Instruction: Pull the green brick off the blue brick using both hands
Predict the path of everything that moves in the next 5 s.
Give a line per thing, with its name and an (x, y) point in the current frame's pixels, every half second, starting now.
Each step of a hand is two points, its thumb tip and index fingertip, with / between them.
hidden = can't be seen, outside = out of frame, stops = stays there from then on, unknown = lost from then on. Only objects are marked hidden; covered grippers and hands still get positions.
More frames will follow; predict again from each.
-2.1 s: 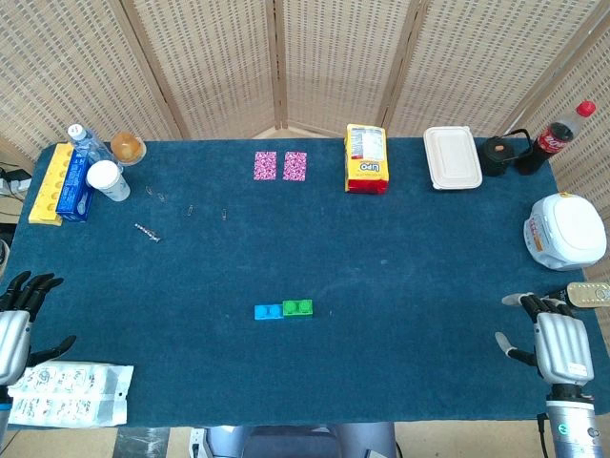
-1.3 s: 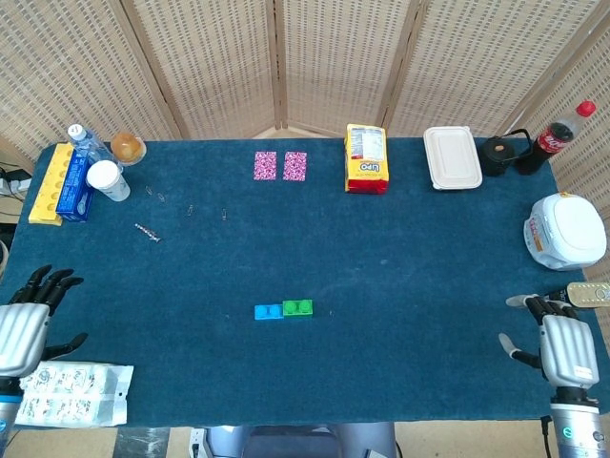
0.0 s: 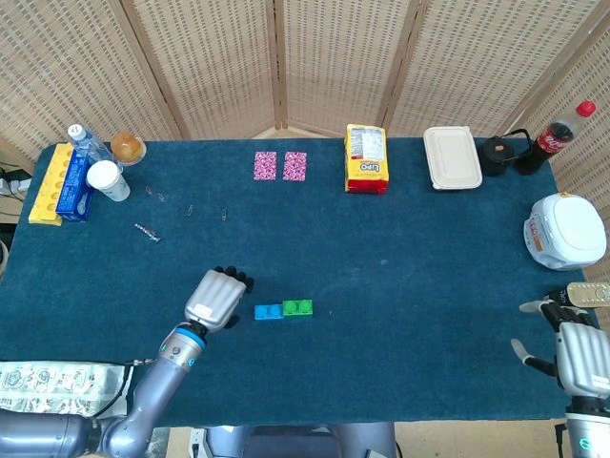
green brick: (297, 307) (297, 307) (297, 306) (300, 303) (300, 303) (301, 301) (312, 284) (338, 290) (358, 298) (372, 295) (382, 296)
long blue brick: (283, 311) (283, 311) (283, 308) (286, 303) (287, 302) (288, 298) (297, 281) (324, 285) (343, 292) (356, 291) (365, 293)
left hand: (237, 318)/(250, 290) (254, 320)/(263, 294) (267, 314)/(275, 288) (276, 309)/(288, 286) (276, 307)/(286, 287) (278, 303)/(288, 283) (288, 286)/(301, 263) (316, 288)/(331, 268) (335, 295)/(351, 277) (348, 294)/(365, 276) (357, 297)/(374, 277)
right hand: (512, 341)/(520, 307) (522, 345)/(531, 312) (532, 347)/(542, 315) (539, 349)/(549, 317) (542, 350)/(553, 318) (536, 348)/(547, 316) (496, 341)/(503, 309) (440, 329)/(442, 293) (419, 323)/(420, 283) (399, 320)/(399, 278) (389, 316)/(388, 275)

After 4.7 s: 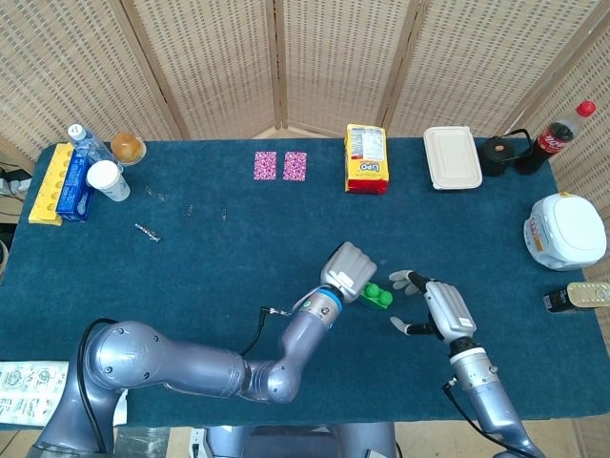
green brick: (376, 296) (385, 296) (382, 294) (380, 294) (382, 296) (383, 293) (384, 291) (395, 284) (408, 291) (410, 301) (410, 307)
long blue brick: (360, 292) (368, 293) (365, 291) (363, 290) (364, 291) (364, 289) (363, 288) (355, 286) (340, 279) (318, 278) (304, 283)
left hand: (353, 296)/(369, 277) (360, 298)/(377, 278) (359, 296)/(375, 277) (359, 295)/(374, 276) (360, 298)/(376, 279) (361, 297)/(377, 279) (361, 297)/(377, 279) (356, 294)/(372, 278) (339, 287)/(355, 271) (314, 285)/(328, 267) (297, 291)/(310, 271)
right hand: (391, 319)/(390, 277) (388, 314)/(387, 274) (386, 312)/(385, 277) (383, 312)/(383, 280) (381, 309)/(381, 280) (384, 305)/(385, 282) (385, 302)/(387, 283) (398, 295)/(403, 277) (412, 300)/(417, 284) (415, 308)/(415, 286) (419, 308)/(416, 277)

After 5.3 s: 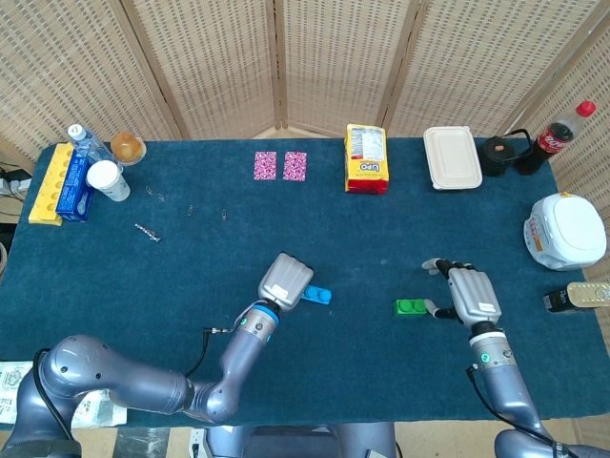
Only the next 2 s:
left hand: (295, 299)/(308, 280) (292, 307)/(311, 249) (247, 302)/(265, 240) (175, 313)/(183, 247) (105, 334)/(95, 265)
right hand: (426, 302)/(423, 266) (431, 298)/(430, 261) (440, 296)/(439, 260) (450, 302)/(448, 273) (473, 317)/(472, 291)

